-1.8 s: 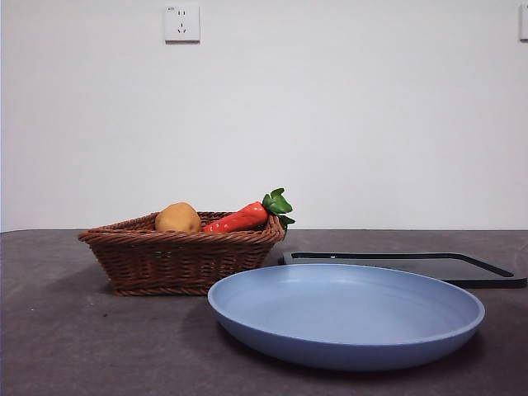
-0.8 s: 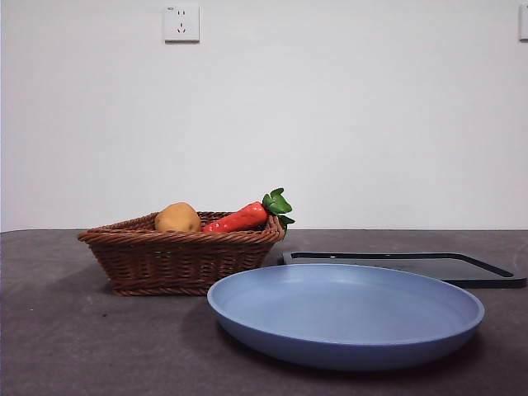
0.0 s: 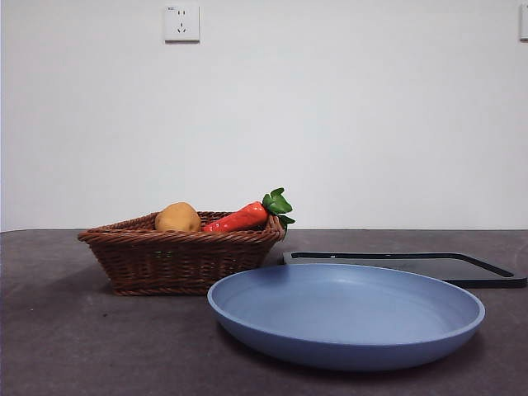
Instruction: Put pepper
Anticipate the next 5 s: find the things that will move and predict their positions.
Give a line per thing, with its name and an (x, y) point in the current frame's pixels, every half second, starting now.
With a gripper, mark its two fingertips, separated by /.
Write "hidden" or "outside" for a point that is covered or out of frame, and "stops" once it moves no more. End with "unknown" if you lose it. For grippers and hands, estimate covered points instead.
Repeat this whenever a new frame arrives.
blue plate: (346, 315) (346, 315) (346, 315) (346, 315) (346, 315) (381, 260) (415, 140) (438, 66) (443, 54) (443, 54) (439, 61)
left gripper: outside outside outside outside outside outside (142, 135)/(181, 117) (157, 202)/(193, 195) (160, 251)/(198, 250) (155, 259)/(183, 258) (152, 213)/(176, 216)
right gripper: outside outside (473, 106)/(503, 122) (416, 249)/(454, 261) (415, 296)/(430, 295) (458, 232)/(471, 231) (508, 121)/(513, 121) outside outside outside outside

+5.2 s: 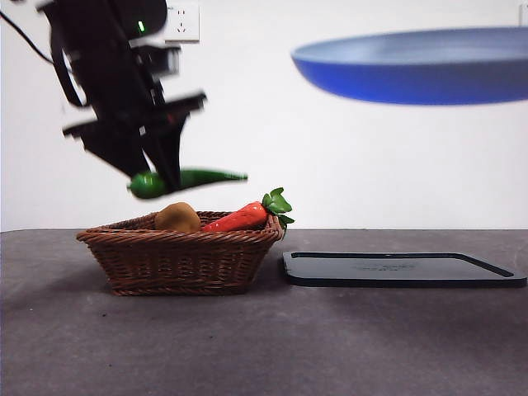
blue plate: (437, 65) (369, 193) (323, 196) (318, 194) (328, 190) (380, 189) (389, 237) (391, 252) stops
green pepper: (182, 181) (247, 88) (276, 153) (289, 180) (292, 177) (357, 180) (374, 230) (376, 244) stops
left gripper: (152, 184)/(177, 190) (212, 95)/(242, 97) (237, 161)/(264, 165) (246, 181)/(274, 183) (245, 161)/(277, 151) outside outside outside outside outside outside
right gripper: outside (458, 179)/(468, 181) (417, 181)/(428, 184) (413, 177)/(424, 180) (422, 176)/(432, 179) (460, 185)/(469, 187) (459, 234)/(466, 236) (460, 249)/(471, 252) (458, 229)/(484, 236) (467, 67)/(498, 81) outside

